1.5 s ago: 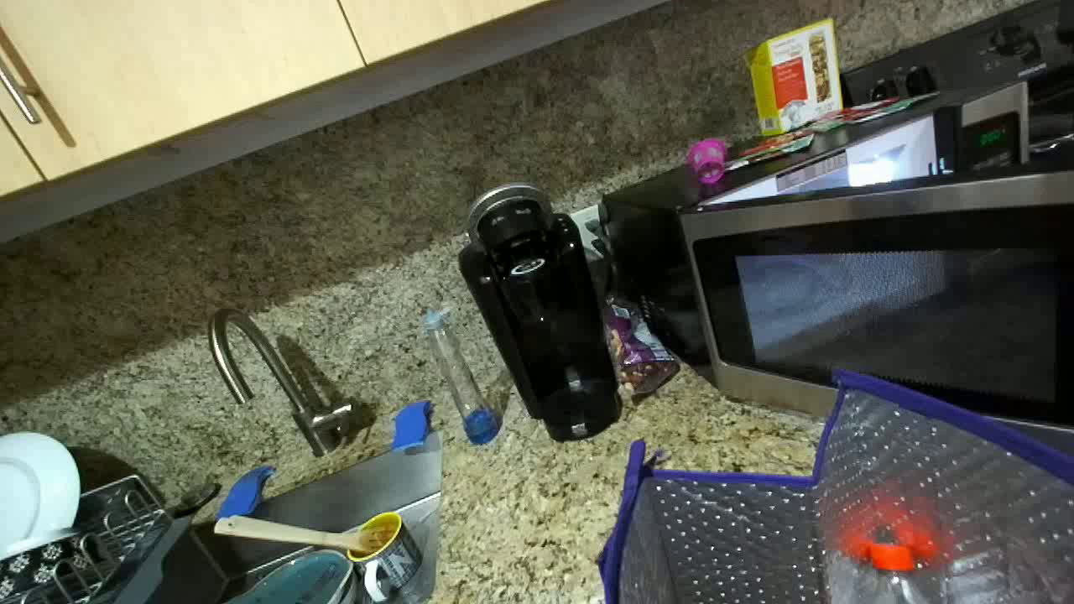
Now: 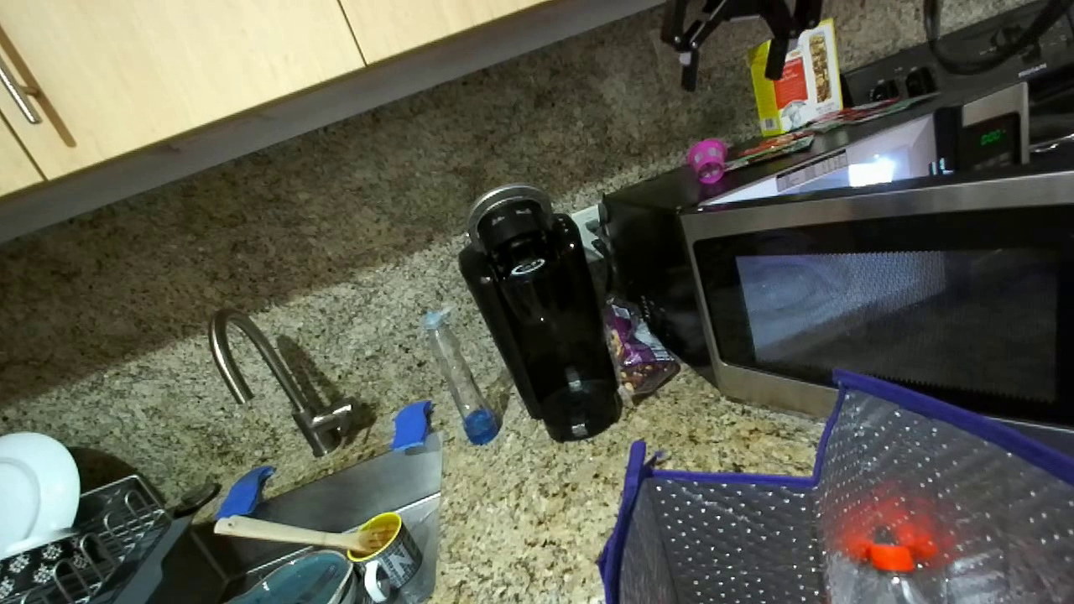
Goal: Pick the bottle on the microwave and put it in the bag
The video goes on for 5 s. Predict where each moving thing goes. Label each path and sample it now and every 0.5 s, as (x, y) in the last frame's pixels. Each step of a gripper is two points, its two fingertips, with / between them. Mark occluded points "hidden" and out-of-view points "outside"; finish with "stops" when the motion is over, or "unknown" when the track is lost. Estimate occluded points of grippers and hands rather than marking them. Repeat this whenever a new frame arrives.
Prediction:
small pink bottle with flip lid: (708, 161) (708, 161) (708, 161) (708, 161) (708, 161) (708, 161) (706, 163) (700, 164) (710, 137) (766, 86) (910, 162)
robot gripper: (688, 89)/(772, 77) (684, 102)/(766, 93) (680, 116)/(759, 109) (680, 138)/(757, 133) (681, 157)/(755, 151) (678, 166)/(749, 159) (680, 169)/(734, 162) (683, 171)/(718, 168) (695, 141)/(731, 135) (758, 87)/(797, 75) (917, 171)/(949, 152)

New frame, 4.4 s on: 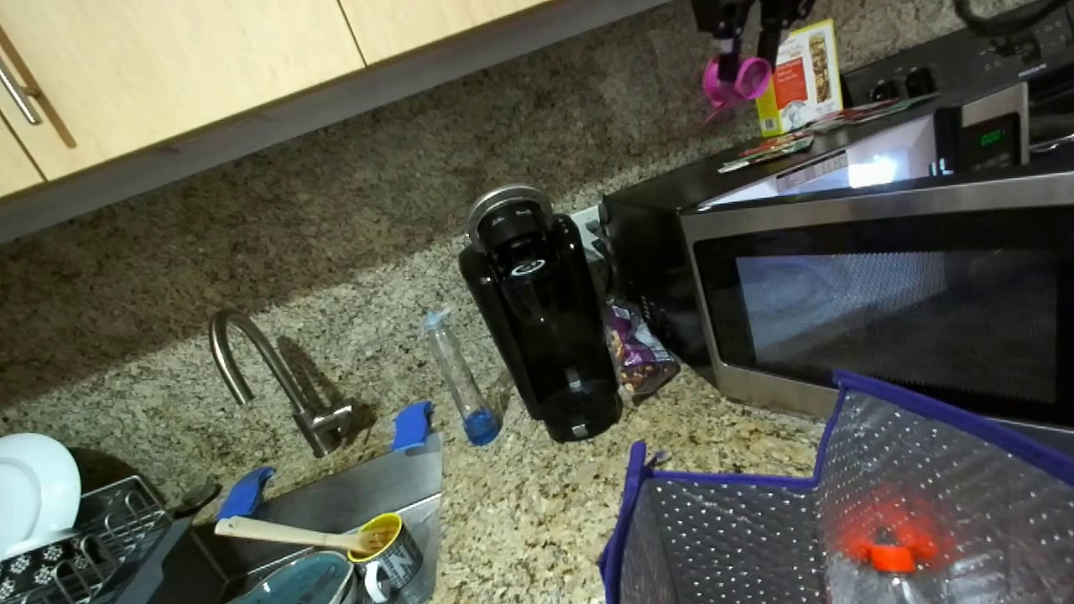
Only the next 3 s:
small pink bottle with flip lid: (737, 82) (884, 115) (1005, 353) (1040, 594) hidden hidden hidden
robot gripper: (727, 82)/(765, 70) (884, 122)/(921, 106) (1032, 365)/(1047, 338) (1061, 587)/(1069, 557) (1011, 489)/(1020, 456) (961, 391)/(971, 356) (918, 305)/(928, 268)

